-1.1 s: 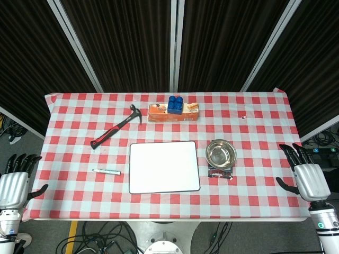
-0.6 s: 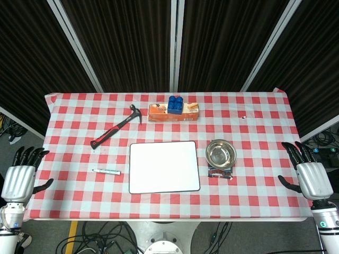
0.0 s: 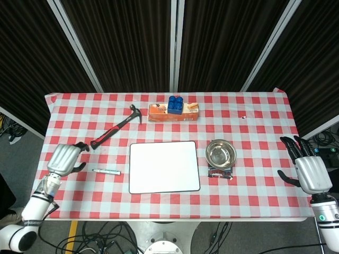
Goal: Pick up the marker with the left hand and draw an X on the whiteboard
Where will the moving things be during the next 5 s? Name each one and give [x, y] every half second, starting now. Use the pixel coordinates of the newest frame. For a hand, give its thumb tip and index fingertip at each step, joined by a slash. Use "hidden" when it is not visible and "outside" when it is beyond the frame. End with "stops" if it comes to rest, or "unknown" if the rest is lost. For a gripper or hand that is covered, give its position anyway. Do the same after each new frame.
white marker pen: [106, 171] [106, 171] [106, 171] [107, 171] [108, 170] [118, 165] [138, 158] [147, 160] [155, 159] [155, 157] [152, 161]
left robot hand: [85, 164]/[88, 150] [106, 172]/[112, 157] [113, 175]/[117, 162] [114, 175]/[119, 165] [115, 174]/[119, 165] [124, 166]/[124, 158] [142, 159]/[142, 153] [150, 161]/[150, 155] [159, 161]/[158, 154] [159, 158]/[158, 152] [156, 162]/[155, 156]
right robot hand: [278, 171]/[280, 138] [280, 171]/[282, 138] [280, 173]/[283, 139] [280, 173]/[282, 140] [280, 173]/[282, 140] [280, 173]/[283, 139] [280, 174]/[283, 140] [281, 174]/[284, 141] [284, 175]/[288, 141] stops

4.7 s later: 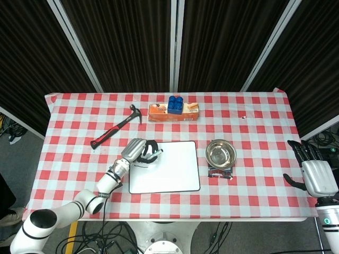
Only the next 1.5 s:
white marker pen: [153, 156] [152, 163] [152, 163] [150, 157]
left robot hand: [157, 157]/[156, 151] [156, 165]/[155, 158] [156, 164]/[155, 157] [153, 159]/[152, 152]

